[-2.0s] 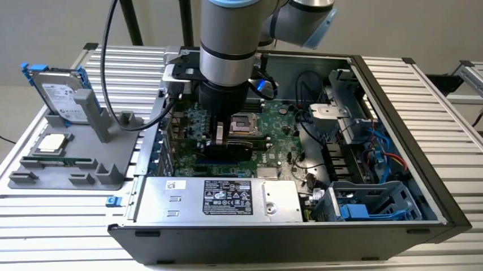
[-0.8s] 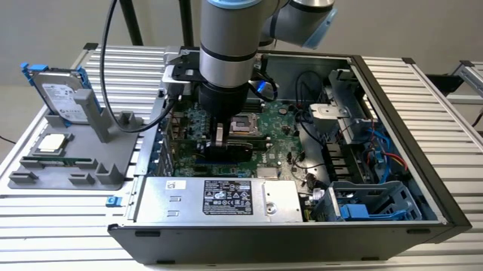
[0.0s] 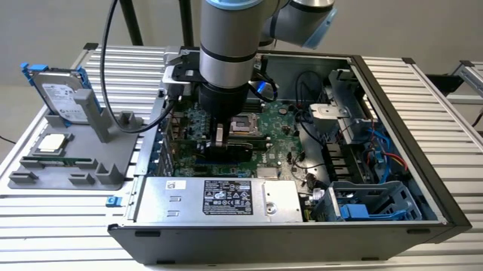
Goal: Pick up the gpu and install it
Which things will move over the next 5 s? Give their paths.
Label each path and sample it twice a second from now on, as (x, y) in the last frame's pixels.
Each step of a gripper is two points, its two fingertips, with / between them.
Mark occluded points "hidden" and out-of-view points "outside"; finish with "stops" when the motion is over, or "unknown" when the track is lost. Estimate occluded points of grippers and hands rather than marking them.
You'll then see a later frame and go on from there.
gripper: (216, 152)/(216, 152) (216, 152)/(216, 152) (216, 153)/(216, 153) (216, 153)/(216, 153) (215, 154)/(215, 154) (214, 154)/(214, 154) (214, 156)/(214, 156) (214, 156)/(214, 156) (214, 153)/(214, 158) (216, 129)/(214, 164) (216, 122)/(214, 157)

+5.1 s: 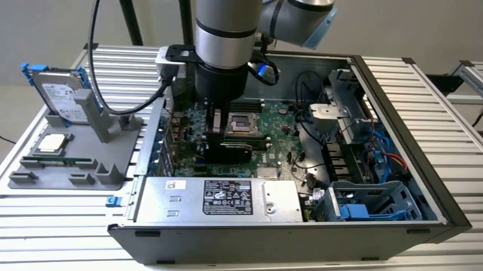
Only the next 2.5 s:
gripper: (216, 120)/(214, 155) (214, 138)/(214, 138) stops

